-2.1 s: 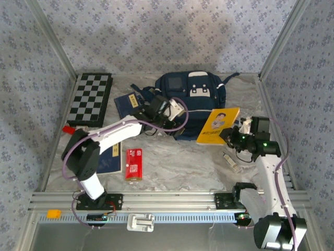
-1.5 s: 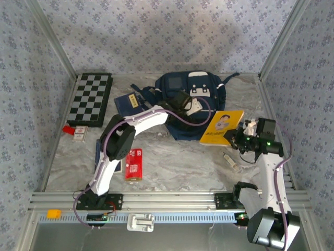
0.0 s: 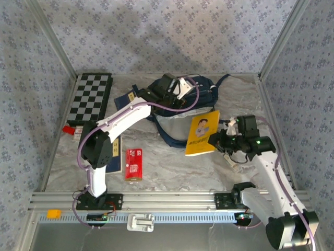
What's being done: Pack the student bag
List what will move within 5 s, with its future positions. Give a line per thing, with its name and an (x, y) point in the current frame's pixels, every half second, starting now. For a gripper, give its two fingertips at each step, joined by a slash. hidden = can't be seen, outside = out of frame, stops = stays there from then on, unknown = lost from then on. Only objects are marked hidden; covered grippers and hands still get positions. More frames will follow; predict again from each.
yellow picture book: (202, 133) (191, 123) (183, 115) (183, 115) (184, 115) (184, 111) hidden hidden hidden hidden hidden
navy backpack: (183, 108) (183, 110) (183, 111) (183, 112) (183, 112) (183, 113) (186, 115) (187, 115) (188, 115) (192, 113) (197, 110)
robot's left gripper: (183, 100)/(183, 100) (184, 100)/(184, 100) (184, 99)/(184, 99) (183, 100)/(183, 100) (183, 100)/(183, 100) (183, 100)/(183, 100) (179, 116)/(184, 119) (136, 118)/(147, 116) (110, 126)/(120, 119) (111, 126)/(120, 119) (114, 124)/(123, 117)
robot's right gripper: (207, 142)/(208, 143) (192, 128)/(193, 129) (187, 120)/(193, 123) (189, 131)/(194, 133) (190, 130)/(191, 130) (191, 128)/(196, 129) (193, 132)/(200, 134) (163, 129)/(171, 129) (134, 124)/(143, 125) (143, 116)/(152, 117) (141, 111)/(150, 112)

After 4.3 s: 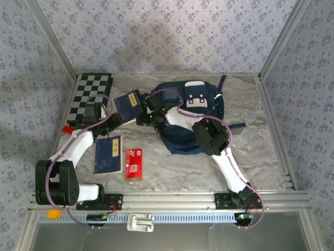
navy backpack: (188, 115) (197, 110) stops
blue book with long title label: (130, 106) (129, 108) (129, 108) (130, 108) (136, 119) (139, 127) (139, 128) (138, 128) (138, 128) stops
robot's left gripper: (111, 126)/(121, 120) (113, 128)/(121, 121) (116, 120)/(124, 114) (121, 120)/(126, 116) (121, 126)/(125, 123) (124, 127)/(129, 123) (127, 129)/(132, 125) stops
robot's right gripper: (140, 122)/(148, 123) (144, 110)/(153, 111) (139, 111)/(148, 112) (137, 111)/(143, 112) (141, 124)/(145, 124) (141, 135)/(149, 135) (145, 130)/(154, 131) (142, 129)/(151, 131) (143, 128)/(150, 129) (144, 127)/(146, 127) (145, 125)/(145, 125)

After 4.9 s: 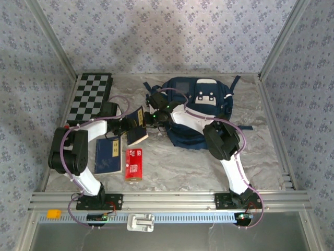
navy backpack: (197, 110) (197, 110) (197, 110) (197, 110) (197, 110) (197, 110) (197, 110) (197, 110) (197, 110) (196, 110) (188, 110)
blue book with long title label: (136, 127) (144, 120) (151, 118) (157, 118) (161, 116) (164, 114) (172, 114) (200, 124) (216, 131) (220, 135) (222, 134)
robot's left gripper: (128, 130)/(134, 126) (122, 127)/(131, 119) (139, 127)/(145, 120) (150, 121)/(150, 121) (155, 113)/(155, 112) (158, 112)/(158, 111) (159, 117)/(163, 114) (174, 119)/(183, 123) (190, 120)/(197, 131) (194, 122)/(196, 128) (189, 116)/(189, 117)
robot's right gripper: (145, 126)/(145, 126) (150, 119)/(150, 119) (164, 120)/(164, 120) (170, 123)/(171, 123) (173, 119)/(179, 125) (173, 116)/(176, 120) (180, 123)/(180, 123) (207, 130)/(208, 131) (221, 140)/(222, 141) (223, 142)/(223, 143) (225, 140)/(225, 141)

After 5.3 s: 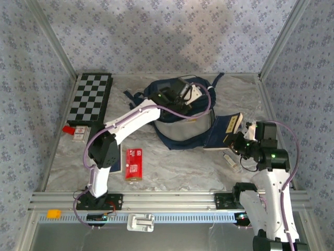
blue book with long title label: (223, 132) (198, 127) (185, 117) (180, 112) (179, 111) (178, 108) hidden hidden hidden hidden hidden
blue book with short title label: (108, 155) (108, 155) (108, 155) (108, 155) (108, 155) (108, 155) (108, 155) (108, 155) (108, 155) (109, 155) (121, 153)
red packet: (134, 164) (134, 164) (134, 164) (134, 164) (134, 164) (134, 164) (134, 164) (134, 164) (134, 164) (134, 164) (145, 163)
robot's left gripper: (186, 103)/(186, 104) (186, 97)/(186, 98) (185, 95)/(186, 95) (183, 96)/(184, 96) (183, 98)/(183, 98) (181, 103)/(182, 103) (169, 121)/(176, 124) (123, 130)/(136, 128) (95, 154)/(109, 142) (96, 161)/(109, 148) (106, 159)/(116, 148)
robot's right gripper: (225, 141)/(225, 141) (201, 133)/(201, 134) (187, 120)/(190, 121) (190, 123)/(195, 125) (185, 124)/(186, 124) (184, 131)/(188, 132) (186, 143)/(192, 144) (164, 151)/(172, 151) (151, 152)/(160, 151) (153, 151)/(162, 150) (147, 149)/(155, 148)

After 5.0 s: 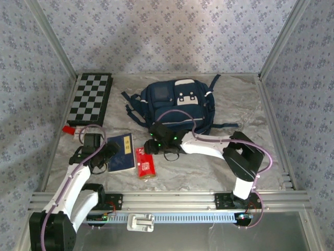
blue book with short title label: (121, 153) (121, 153) (121, 153) (121, 153) (120, 153) (120, 153) (123, 147) (128, 136) (133, 124) (138, 116) (140, 114)
robot's left gripper: (106, 158)/(116, 148) (107, 164)/(115, 156) (108, 165)/(115, 158) (108, 165)/(115, 158) (108, 164)/(115, 158) (108, 164)/(115, 158) (106, 159)/(115, 149) (106, 139)/(114, 128) (122, 129)/(127, 121) (131, 123)/(133, 120) (134, 121)/(135, 120)
robot's right gripper: (147, 149)/(156, 148) (130, 151)/(137, 151) (128, 153)/(135, 153) (127, 152)/(131, 152) (124, 152)/(128, 152) (126, 154)/(130, 153) (124, 150)/(124, 150) (133, 124)/(133, 124) (141, 117)/(141, 117) (147, 117)/(147, 117) (151, 122)/(156, 124)

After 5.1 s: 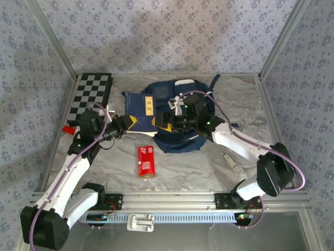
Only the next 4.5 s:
blue book with short title label: (140, 113) (150, 110) (149, 107) (150, 106) (159, 108) (176, 111) (207, 120) (215, 128) stops
robot's left gripper: (135, 120)/(136, 120) (144, 117)/(145, 117) (144, 114)/(144, 114) (144, 114)/(144, 113) (145, 116)/(145, 115) (140, 120)/(147, 118) (157, 119)/(169, 126) (176, 122)/(184, 135) (184, 126)/(186, 129) (182, 103)/(183, 103)
robot's right gripper: (153, 122)/(160, 126) (154, 122)/(162, 129) (156, 117)/(160, 124) (157, 117)/(160, 122) (157, 121)/(158, 122) (180, 120)/(180, 121) (208, 133)/(209, 134) (215, 139)/(216, 140) stops

